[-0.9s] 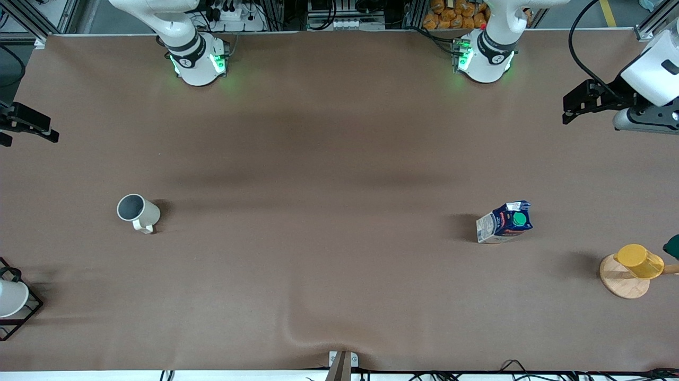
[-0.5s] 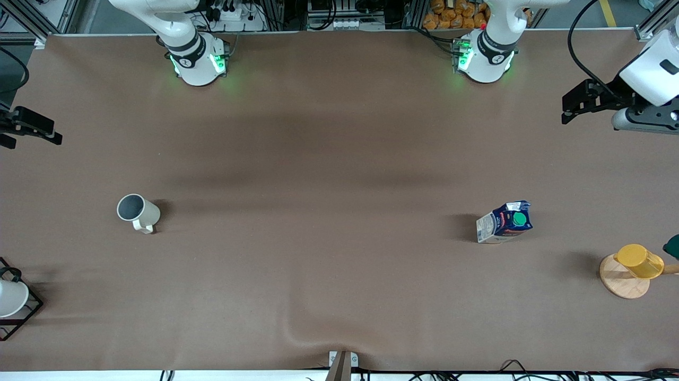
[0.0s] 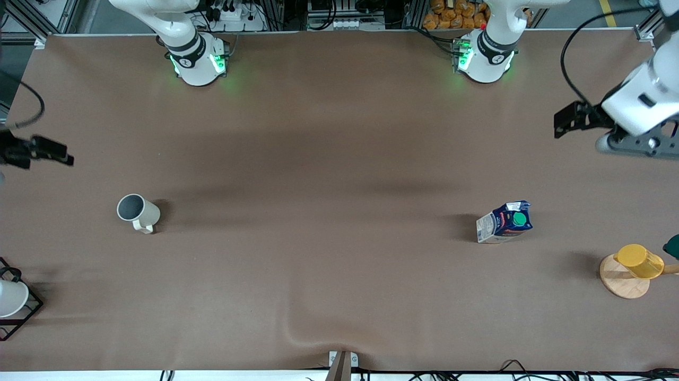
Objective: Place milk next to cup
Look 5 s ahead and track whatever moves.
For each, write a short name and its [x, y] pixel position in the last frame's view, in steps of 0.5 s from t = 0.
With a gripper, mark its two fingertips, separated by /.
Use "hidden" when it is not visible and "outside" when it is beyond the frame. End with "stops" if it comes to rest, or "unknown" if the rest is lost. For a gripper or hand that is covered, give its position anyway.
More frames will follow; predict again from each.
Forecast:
grey mug: [138, 213] [138, 213] [138, 213] [138, 213] [140, 213] [146, 212] [191, 207] [266, 205] [319, 209] [331, 210] [331, 210]
blue and white milk carton: [504, 222] [504, 222] [504, 222] [504, 222] [504, 223] [506, 225] [513, 222] [506, 216] [499, 212] [489, 206] [449, 186]
robot's left gripper: [557, 136]/[603, 141] [542, 177]/[583, 180] [515, 210]/[551, 212] [505, 216]/[539, 217] [498, 215]/[529, 216] [506, 217]/[519, 217] [521, 215]/[533, 215] [515, 203]/[527, 203] [503, 200]/[516, 200] [494, 195]/[506, 195] [453, 173]/[464, 173]
robot's right gripper: [31, 165]/[71, 162] [55, 202]/[89, 200] [79, 215]/[110, 213] [91, 217]/[120, 212] [115, 212]/[130, 210] [123, 212]/[124, 212] [170, 202]/[171, 202] [253, 194]/[254, 194] [312, 199]/[313, 199] [316, 199]/[325, 207] [229, 198]/[257, 215]

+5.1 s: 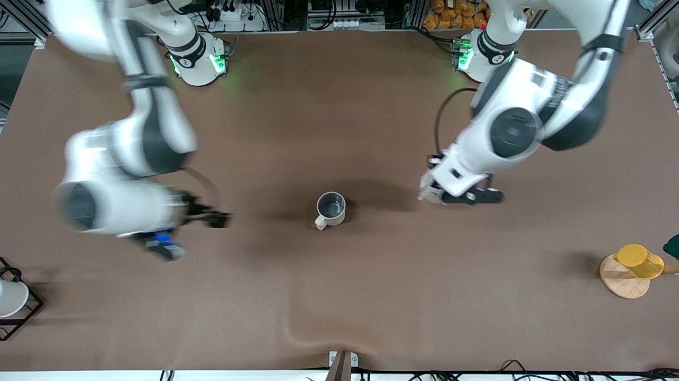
blue and white milk carton: [439, 181] [384, 152] [341, 159] [335, 169] [332, 175] stops
robot's left gripper: [439, 166]/[451, 166] [376, 134]/[387, 134] [335, 144]/[346, 143] [330, 161]/[340, 159] [329, 163]/[339, 162] [322, 165]/[347, 163] [313, 162]/[346, 159] [406, 190]/[443, 177] [495, 169]/[538, 161] [553, 117]/[600, 114] [565, 117]/[610, 115]
robot's right gripper: [193, 201]/[222, 216] [99, 213]/[128, 218] [50, 185]/[85, 184] [27, 156]/[64, 152] [42, 148]/[78, 146] [39, 147]/[78, 144] [26, 144]/[67, 142] stops

